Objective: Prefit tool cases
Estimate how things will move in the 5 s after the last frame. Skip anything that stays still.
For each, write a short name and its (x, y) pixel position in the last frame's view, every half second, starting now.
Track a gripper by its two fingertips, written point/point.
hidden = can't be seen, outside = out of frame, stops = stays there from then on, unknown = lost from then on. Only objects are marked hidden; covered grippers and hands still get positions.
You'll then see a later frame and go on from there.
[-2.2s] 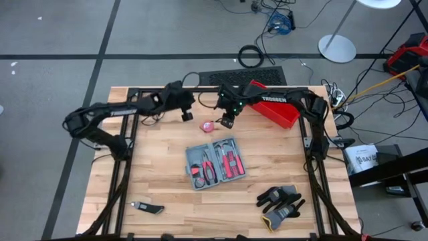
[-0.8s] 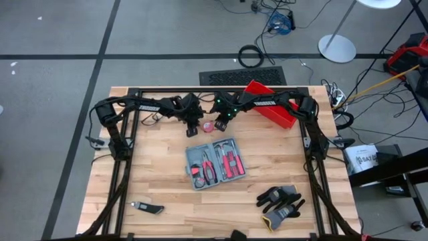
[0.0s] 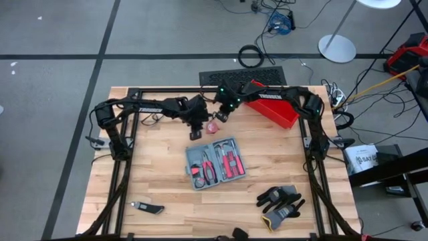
pink tape measure: (212, 128) (215, 127) (218, 126) (219, 131) (224, 132) (230, 124) (228, 117) (226, 118) (228, 119) (245, 124) (260, 125)
red plastic bin: (271, 104) (270, 104) (270, 104) (269, 104) (269, 104) (270, 104) (274, 109) (280, 117) stops
robot's left gripper: (203, 125)/(203, 128) (208, 129)/(208, 132) (213, 113)/(214, 116) (214, 106)/(214, 109) (215, 107)/(215, 110) (206, 101)/(206, 105) (212, 113)/(213, 116) (217, 117)/(217, 120) (220, 117)/(220, 120) (223, 113)/(223, 116) (213, 104)/(214, 108)
robot's right gripper: (218, 112)/(218, 112) (226, 122)/(226, 122) (229, 119)/(229, 119) (219, 125)/(219, 125) (228, 129)/(228, 129) (238, 114)/(238, 114) (238, 111)/(238, 111) (234, 115)/(234, 115) (227, 116)/(227, 116) (220, 113)/(220, 113) (239, 112)/(239, 112)

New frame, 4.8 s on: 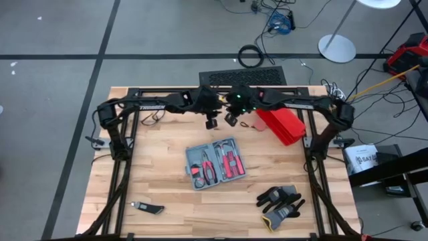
pink tape measure: (260, 125) (260, 125) (260, 125) (260, 125) hidden hidden hidden (210, 145) (210, 150) (211, 155) (207, 154)
robot's left gripper: (221, 108)/(222, 112) (200, 85)/(202, 89) (192, 77)/(193, 81) (190, 82)/(192, 85) (188, 84)/(190, 87) (174, 69)/(177, 72) (167, 64)/(170, 67) stops
robot's right gripper: (225, 110)/(225, 110) (247, 119)/(248, 117) (247, 128)/(250, 122) (245, 129)/(246, 128) (234, 111)/(234, 111) (215, 117)/(215, 117) (200, 126)/(200, 126) (203, 144)/(203, 144) (202, 155)/(202, 155) (203, 154)/(203, 154) (204, 147)/(204, 147)

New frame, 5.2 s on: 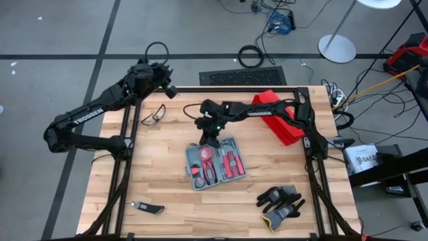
pink tape measure: (205, 153) (204, 153) (201, 154) (198, 156) (198, 156) (198, 156) (198, 156) (198, 157) (197, 158) (194, 160) (191, 162)
robot's left gripper: (169, 66)/(172, 69) (168, 67)/(171, 70) (168, 68)/(171, 71) (169, 70)/(172, 73) (185, 112)/(186, 115) (205, 139)/(204, 143) (201, 144)/(200, 147) (198, 144)/(196, 147) (197, 149)/(196, 152) (188, 152)/(187, 156) (177, 160)/(177, 163)
robot's right gripper: (200, 145)/(200, 144) (214, 143)/(214, 140) (211, 148)/(211, 148) (203, 149)/(203, 149) (215, 143)/(215, 143) (245, 136)/(245, 136) (229, 149)/(229, 149) (209, 162)/(209, 162) (203, 159)/(203, 159) (199, 155)/(199, 155) (198, 156)/(198, 156)

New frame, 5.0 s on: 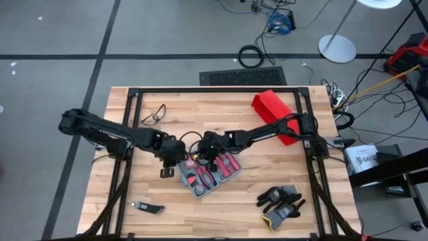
robot's left gripper: (177, 160)/(177, 163) (173, 165)/(173, 169) (178, 163)/(178, 167) (182, 163)/(182, 167) (181, 158)/(181, 162) (181, 147)/(182, 151) (181, 146)/(182, 150) (181, 146)/(182, 150) (167, 146)/(169, 150) (174, 153)/(175, 157) (183, 155)/(184, 159)
robot's right gripper: (198, 156)/(198, 156) (193, 157)/(193, 157) (197, 160)/(197, 160) (192, 160)/(192, 160) (189, 161)/(189, 161) (185, 162)/(185, 162) (185, 165)/(185, 165) (185, 162)/(185, 162) (208, 145)/(208, 145) stops

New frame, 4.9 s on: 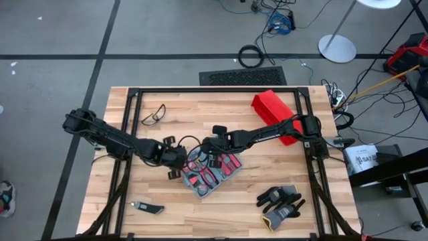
pink tape measure: (189, 165) (189, 165) (189, 165) (189, 165) (189, 164) (190, 160) (191, 157) (194, 150) (194, 150) (193, 150) (190, 151)
robot's left gripper: (181, 155)/(182, 159) (190, 152)/(191, 155) (172, 168)/(173, 172) (175, 161)/(176, 165) (182, 145)/(184, 149) (172, 163)/(173, 166) (180, 157)/(180, 161) (182, 148)/(183, 151) (185, 143)/(186, 146) (185, 134)/(186, 138) (184, 132)/(186, 136)
robot's right gripper: (209, 147)/(209, 147) (209, 147)/(209, 147) (239, 139)/(239, 139) (245, 149)/(245, 149) (239, 159)/(239, 159) (239, 162)/(239, 162) (237, 164)/(237, 164) (240, 155)/(240, 155) (224, 156)/(224, 156) (221, 158)/(221, 158) (221, 161)/(221, 161)

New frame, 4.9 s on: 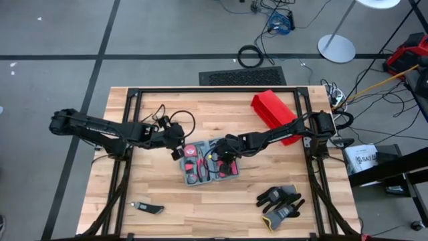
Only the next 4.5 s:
pink tape measure: (190, 151) (190, 151) (197, 151) (199, 151) (197, 152) stops
open grey tool case: (210, 161) (210, 161) (217, 162) stops
robot's right gripper: (221, 161)/(221, 161) (221, 162)/(221, 162) (226, 151)/(226, 151) (234, 153)/(234, 153) (237, 158)/(237, 158) (232, 150)/(232, 150) (231, 157)/(231, 157) (233, 163)/(233, 163) (232, 158)/(232, 158) (238, 152)/(238, 152)

